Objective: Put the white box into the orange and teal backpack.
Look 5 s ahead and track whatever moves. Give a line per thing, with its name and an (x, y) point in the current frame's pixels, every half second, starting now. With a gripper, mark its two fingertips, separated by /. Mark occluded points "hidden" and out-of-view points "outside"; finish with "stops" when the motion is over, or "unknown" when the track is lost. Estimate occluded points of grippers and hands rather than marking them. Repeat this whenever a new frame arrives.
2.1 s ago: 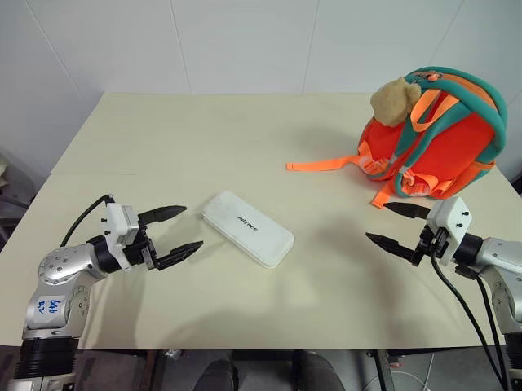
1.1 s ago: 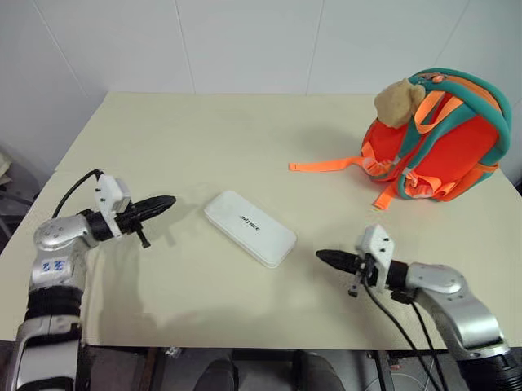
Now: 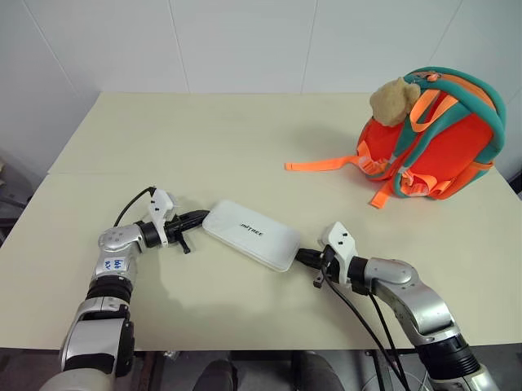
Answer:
white box: (251, 235) (271, 245) (272, 246) (272, 246) (272, 246) (272, 246) (272, 245) (272, 245) (274, 245) (280, 246) (287, 248)
left gripper: (210, 211)/(210, 214) (222, 226)/(222, 229) (228, 228)/(228, 231) (221, 229)/(222, 231) (217, 223)/(218, 225) (226, 224)/(226, 226) (233, 226)/(234, 229) (230, 228)/(231, 231) (217, 225)/(218, 228) (229, 236)/(230, 238) (235, 241)/(236, 243)
right gripper: (294, 253)/(294, 256) (323, 252)/(322, 254) (340, 251)/(339, 253) (330, 253)/(330, 256) (328, 253)/(328, 256) (324, 252)/(324, 255) (326, 248)/(325, 251) (331, 244)/(331, 247) (325, 246)/(325, 249) (330, 245)/(330, 248) (336, 245)/(336, 248)

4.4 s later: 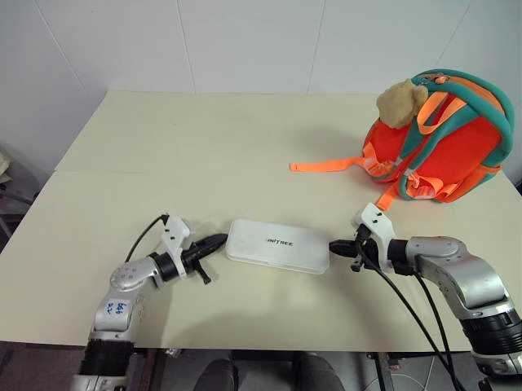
white box: (278, 246) (285, 247) (292, 249) (294, 249) (294, 249) (294, 249) (294, 249) (294, 249) (292, 250) (283, 245) (281, 247)
orange and teal backpack: (441, 138) (441, 138) (441, 138) (441, 138) (441, 138) (441, 138) (441, 138) (441, 138) (436, 136) (427, 133) (427, 133)
tan plush zipper charm: (403, 104) (403, 104) (403, 104) (403, 104) (403, 104) (403, 104) (403, 104) (403, 104) (397, 103) (388, 100) (388, 100)
left gripper: (228, 235)/(228, 237) (234, 240)/(235, 242) (240, 245)/(241, 247) (208, 234)/(218, 244) (236, 236)/(234, 241) (249, 240)/(243, 244) (259, 244)/(252, 248) (265, 240)/(257, 246) (260, 243)/(253, 247) (249, 240)/(242, 243) (237, 242)/(231, 246)
right gripper: (329, 245)/(329, 248) (335, 245)/(335, 248) (341, 244)/(341, 248) (368, 228)/(355, 243) (348, 239)/(338, 244) (343, 245)/(331, 252) (343, 248)/(329, 260) (343, 247)/(328, 258) (340, 248)/(325, 259) (333, 250)/(319, 262) (332, 250)/(316, 263)

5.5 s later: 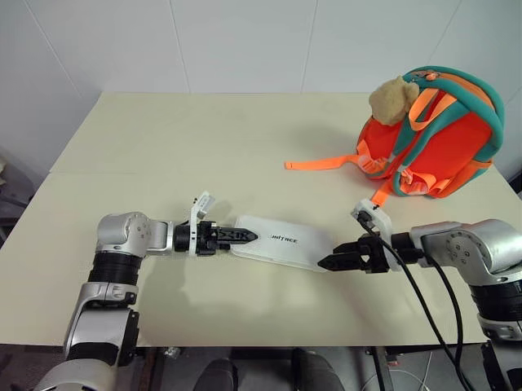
white box: (283, 244) (289, 248) (293, 248) (292, 250) (262, 216) (263, 213) (250, 210) (210, 208) (194, 197) (195, 172) (216, 153)
orange and teal backpack: (427, 133) (427, 133) (427, 133) (427, 133) (427, 133) (423, 130) (412, 127) (352, 152) (343, 179) (340, 189) (338, 191)
tan plush zipper charm: (388, 100) (388, 100) (388, 100) (388, 100) (388, 100) (383, 98) (369, 92) (305, 121) (311, 162) (316, 182) (314, 189)
left gripper: (259, 236)/(252, 241) (259, 242)/(254, 248) (261, 248)/(255, 253) (256, 255)/(251, 260) (230, 234)/(227, 239) (232, 232)/(228, 238) (221, 231)/(218, 236) (187, 230)/(184, 235) (172, 225)/(166, 228) (167, 209)/(155, 206) (178, 194)/(163, 186)
right gripper: (332, 251)/(317, 264) (349, 267)/(338, 279) (350, 265)/(339, 279) (365, 242)/(353, 254) (430, 164)/(403, 169) (393, 131)/(380, 130) (387, 127)/(376, 127) (340, 152)/(329, 152) (358, 194)/(348, 196) (353, 211)/(344, 215) (350, 216)/(340, 220)

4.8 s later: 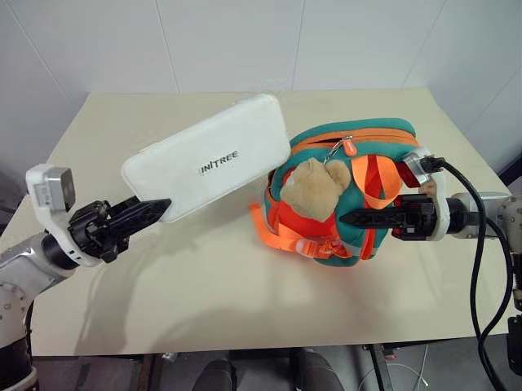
white box: (207, 158) (228, 145) (239, 153) (260, 161) (296, 168) (331, 176) hidden hidden hidden hidden hidden
tan plush zipper charm: (314, 188) (314, 190) (320, 191) (321, 190) (319, 190) (315, 188) (310, 189) (305, 191) (306, 192) (305, 191) (269, 170)
left gripper: (172, 200)/(157, 195) (188, 183)/(172, 172) (197, 188)/(182, 172) (215, 186)/(205, 168) (248, 182)/(243, 164) (287, 188)/(285, 166) (278, 196)/(277, 165) (263, 198)/(267, 156) (283, 213)/(287, 162) (294, 208)/(294, 174) (260, 176)/(257, 158)
right gripper: (349, 214)/(339, 218) (351, 218)/(341, 223) (358, 223)/(349, 228) (358, 224)/(349, 229) (356, 225)/(347, 230) (350, 225)/(341, 230) (345, 226)/(336, 231) (342, 228)/(333, 233) stops

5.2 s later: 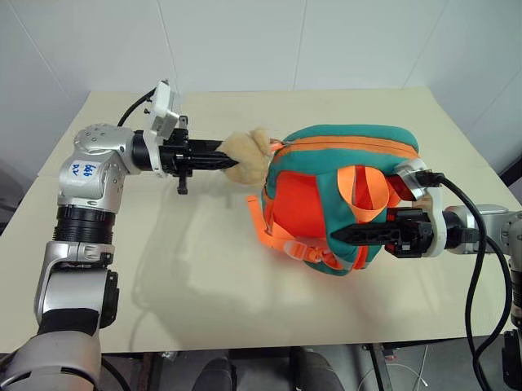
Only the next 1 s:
tan plush zipper charm: (245, 157) (241, 204) (251, 213)
left gripper: (239, 162)/(235, 147) (236, 207)/(233, 195) (250, 219)/(245, 207)

